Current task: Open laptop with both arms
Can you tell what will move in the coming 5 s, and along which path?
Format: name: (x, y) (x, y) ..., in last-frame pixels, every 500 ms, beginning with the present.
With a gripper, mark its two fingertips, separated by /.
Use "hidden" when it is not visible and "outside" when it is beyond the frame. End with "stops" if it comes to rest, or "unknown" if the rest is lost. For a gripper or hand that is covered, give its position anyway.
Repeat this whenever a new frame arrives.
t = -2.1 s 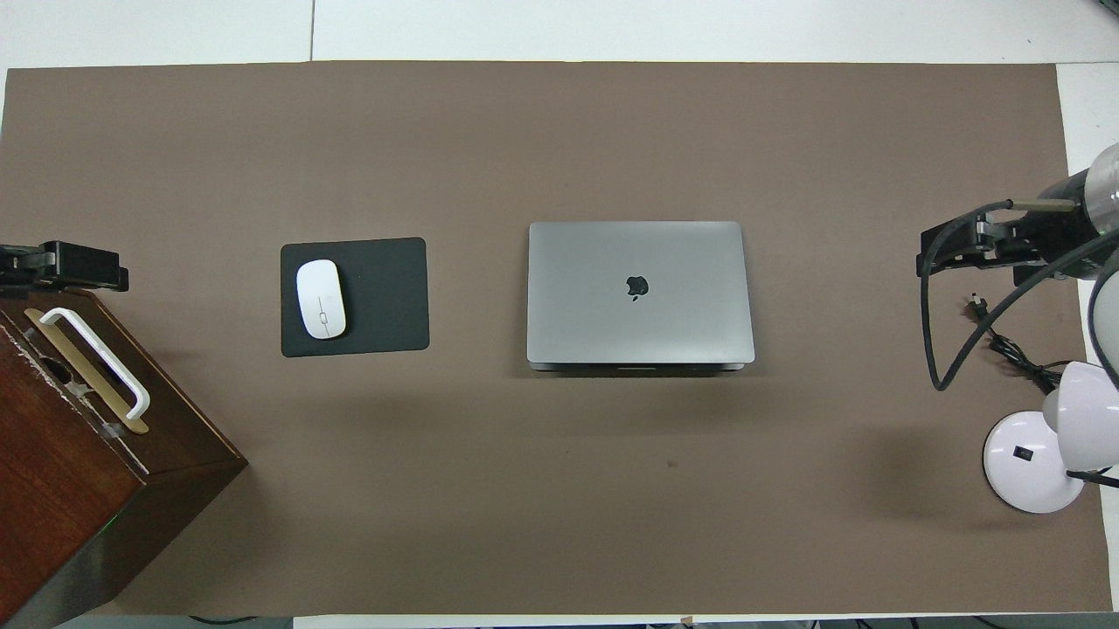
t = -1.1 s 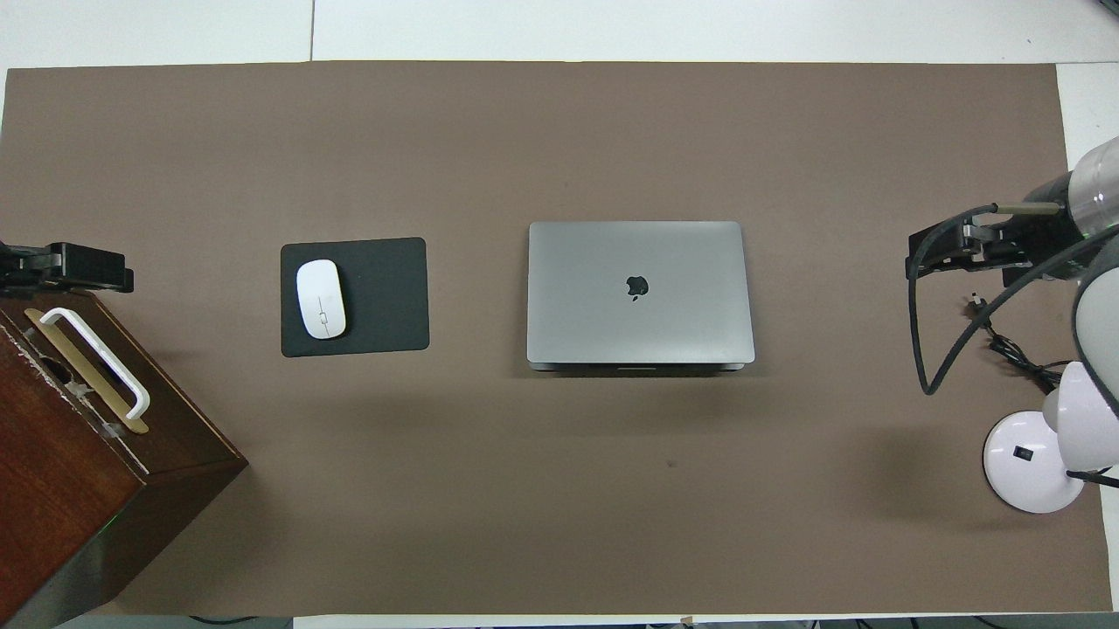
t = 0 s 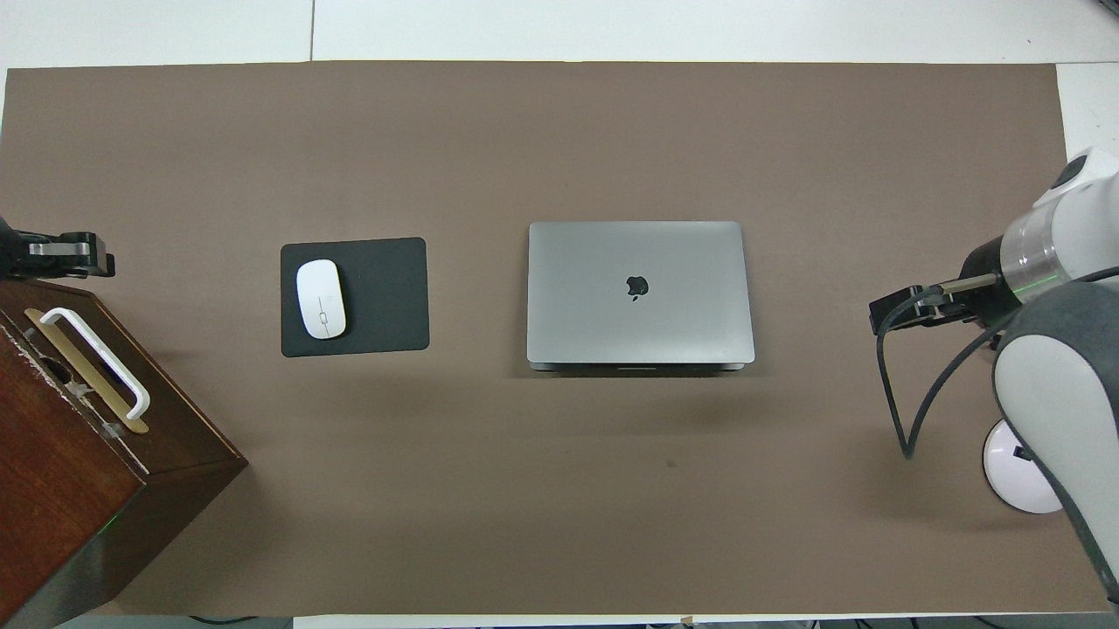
robot's left gripper: (107, 261)/(71, 264) (96, 269)/(95, 269) (190, 270)/(190, 270) (280, 287)/(280, 287) (356, 301)/(355, 301) (425, 329)/(424, 329) (452, 361)/(451, 360) (476, 374)/(475, 373) (496, 377)/(495, 377) (521, 388)/(521, 387) (524, 379)/(524, 379)
robot's right gripper: (960, 312)/(878, 323) (959, 311)/(878, 327) (954, 310)/(874, 330) (889, 322)/(813, 352) (818, 343)/(751, 385) (766, 362)/(708, 409) (736, 369)/(684, 415) (721, 371)/(673, 415) stops

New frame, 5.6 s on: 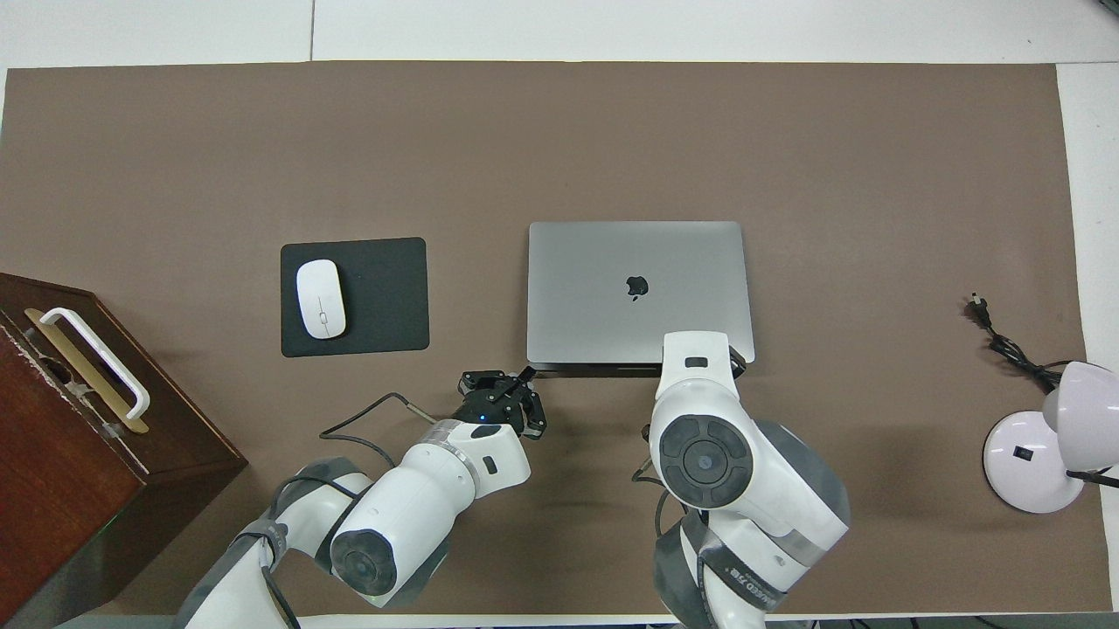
robot's left gripper: (530, 368)/(530, 368) (528, 358)/(528, 357) (534, 345)/(533, 345) stops
robot's right gripper: (714, 365)/(668, 410) (715, 365)/(669, 410) (715, 364)/(669, 410) (710, 361)/(664, 407) (709, 353)/(668, 401) (707, 349)/(666, 397) (712, 333)/(669, 380) (714, 327)/(671, 373) (719, 314)/(677, 362) (720, 308)/(678, 357) (730, 286)/(685, 337)

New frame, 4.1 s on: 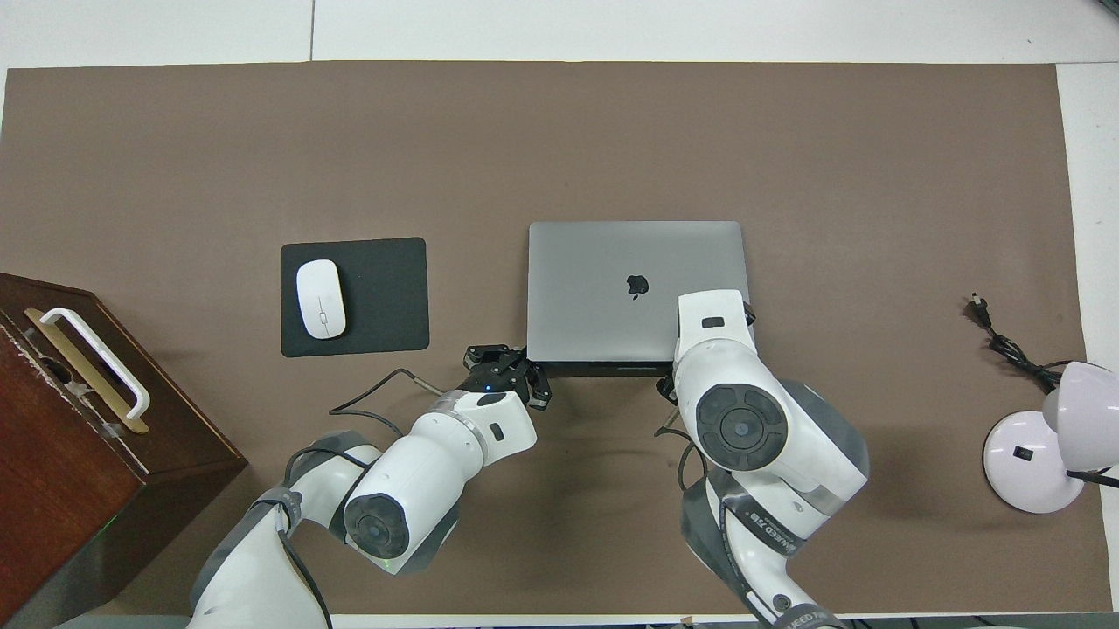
silver laptop: (640, 295) (640, 295) (640, 295) (640, 295) (640, 295) (640, 294) (640, 284) (641, 271) stops
robot's right gripper: (720, 313)/(678, 361) (722, 304)/(680, 353) (733, 278)/(687, 330) (743, 249)/(694, 304) (770, 216)/(717, 273) (781, 188)/(726, 244) (791, 150)/(735, 207) (794, 124)/(737, 179) (795, 115)/(737, 167) (798, 145)/(738, 195) (851, 176)/(784, 228)

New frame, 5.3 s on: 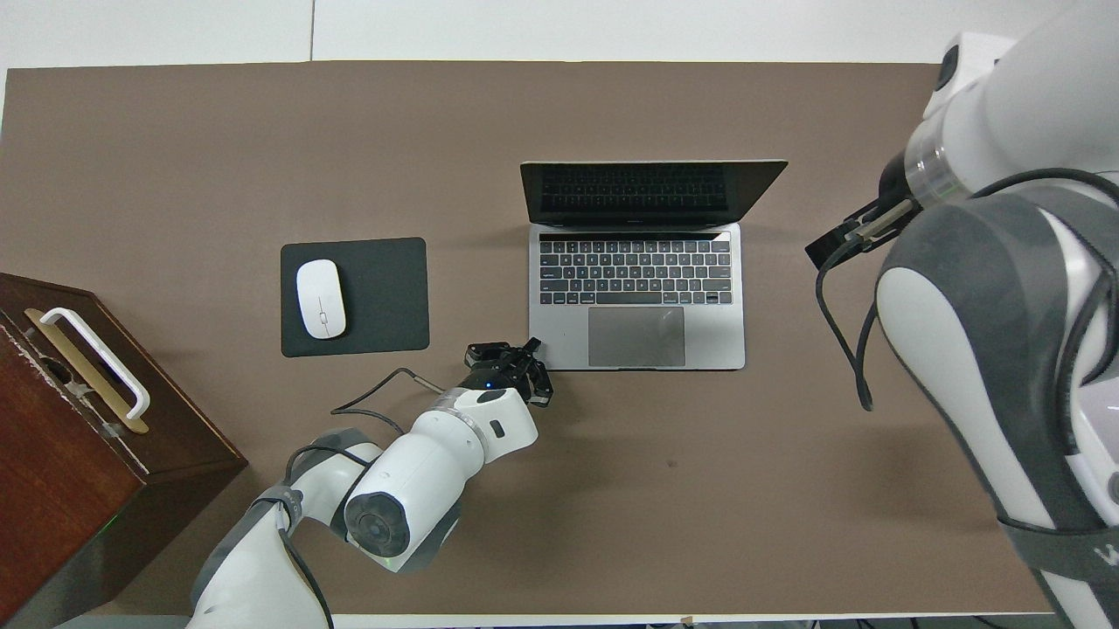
robot's left gripper: (535, 340)/(534, 340) (538, 333)/(537, 333) (506, 336)/(506, 335) (424, 325)/(423, 325) (301, 327)/(300, 327) (224, 342)/(184, 326) (194, 337)/(105, 319) (178, 318)/(84, 316) (119, 297)/(16, 303) (95, 314)/outside (104, 297)/(4, 307)
robot's right gripper: (899, 209)/(823, 254) (1007, 282)/(919, 304) (1037, 297)/(947, 314) (1029, 297)/(939, 315) (1040, 288)/(949, 304) (1047, 288)/(956, 303) (1058, 283)/(965, 298) (1068, 282)/(974, 296) (1069, 280)/(976, 294) (1069, 269)/(975, 283) (1069, 269)/(975, 283)

